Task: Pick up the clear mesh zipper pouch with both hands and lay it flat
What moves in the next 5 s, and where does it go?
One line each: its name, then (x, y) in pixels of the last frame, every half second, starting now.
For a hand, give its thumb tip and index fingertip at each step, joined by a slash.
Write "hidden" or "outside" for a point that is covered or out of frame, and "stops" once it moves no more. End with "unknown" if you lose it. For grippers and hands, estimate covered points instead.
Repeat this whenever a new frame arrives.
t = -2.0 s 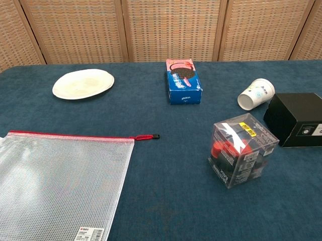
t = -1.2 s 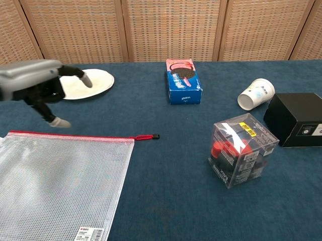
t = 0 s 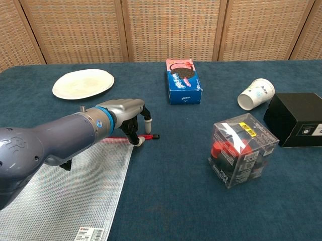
clear mesh zipper pouch: (52, 186) (52, 186) (52, 186) (53, 186) (55, 184) (59, 180) (91, 164) (126, 145) (136, 141) (144, 139) (150, 136)
left robot hand: (143, 139)/(148, 132) (145, 143)/(149, 135) (145, 141)/(149, 136) (147, 141)/(149, 137) (147, 134)/(149, 131) (144, 116)/(146, 113) (154, 75)/(155, 71) (173, 47)/(175, 43) (182, 42)/(183, 38) (189, 39)/(190, 35) (190, 40)/(191, 35)
right robot hand: outside outside outside outside outside outside outside (267, 88)/(243, 60) (212, 85)/(202, 70) (185, 84)/(184, 75) (188, 79)/(187, 73)

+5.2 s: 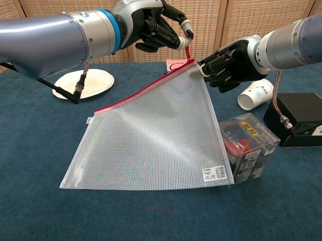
clear mesh zipper pouch: (152, 135) (154, 132) (164, 127) (178, 110) (187, 87) (197, 71) (206, 65) (194, 81) (137, 146) stops
left robot hand: (189, 41)/(191, 36) (180, 42)/(181, 37) (161, 48)/(161, 43) (147, 56)/(148, 52) (121, 59)/(122, 55) (101, 64)/(102, 60) (91, 64)/(93, 61) (91, 66)/(92, 57) (81, 70)/(78, 29) (43, 65)/(48, 13) outside
right robot hand: (191, 75)/(190, 72) (192, 70)/(191, 66) (187, 50)/(188, 47) (192, 29)/(194, 27) (209, 7)/(210, 5) (229, 0)/(230, 0) (244, 0)/(246, 0) (247, 2)/(249, 0) (255, 15)/(255, 0) (291, 37)/(287, 0) outside

